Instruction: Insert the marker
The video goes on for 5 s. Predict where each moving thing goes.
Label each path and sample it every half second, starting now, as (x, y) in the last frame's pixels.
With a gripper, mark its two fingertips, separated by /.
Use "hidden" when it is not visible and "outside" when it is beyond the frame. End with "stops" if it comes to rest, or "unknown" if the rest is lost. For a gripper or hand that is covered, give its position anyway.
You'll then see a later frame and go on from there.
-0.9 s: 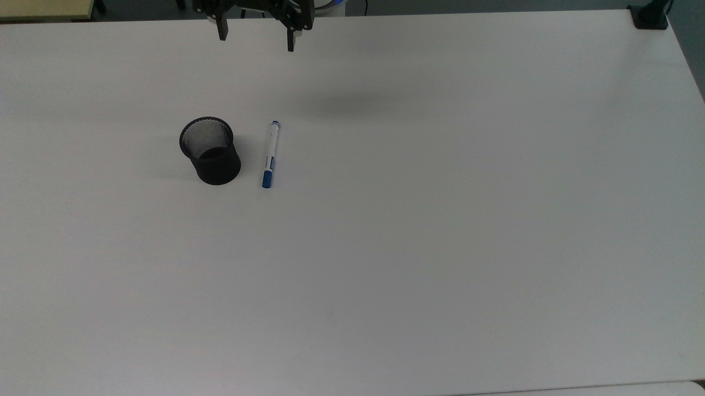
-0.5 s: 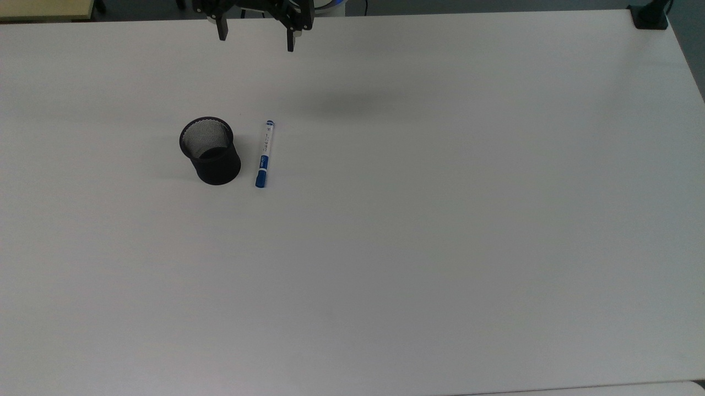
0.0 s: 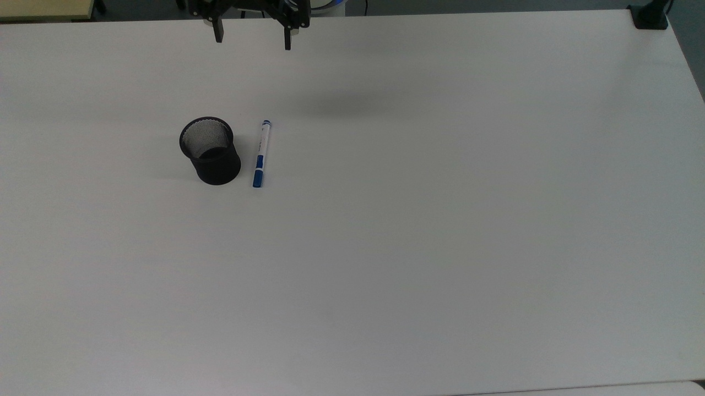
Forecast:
blue and white marker: (262, 154) (263, 154) (263, 154) (263, 154) (263, 154) (267, 155) (251, 121) (174, 108) (181, 131) (203, 145) (204, 150)
gripper: (223, 37)/(287, 43) (217, 79)/(273, 77) (253, 155)/(301, 160) (256, 174)/(297, 179) (252, 185)/(283, 189) (260, 188)/(271, 189) (245, 152)/(257, 155) (151, 128)/(165, 131) (154, 157)/(167, 160) (191, 170)/(203, 171) (186, 168)/(199, 170)

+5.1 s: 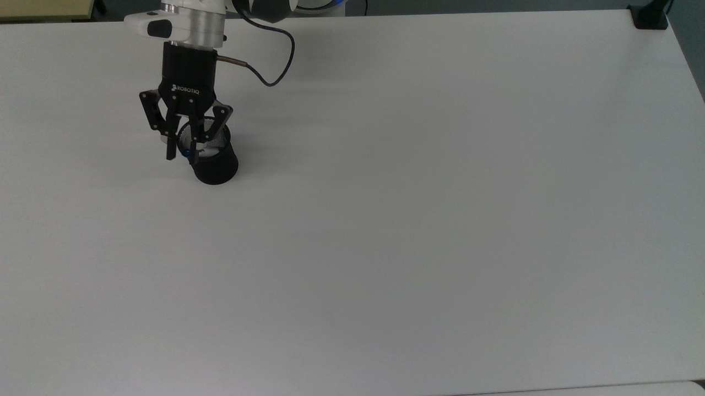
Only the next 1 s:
gripper: (173, 163)/(193, 166) (149, 144)/(205, 155) (145, 80)/(206, 94)

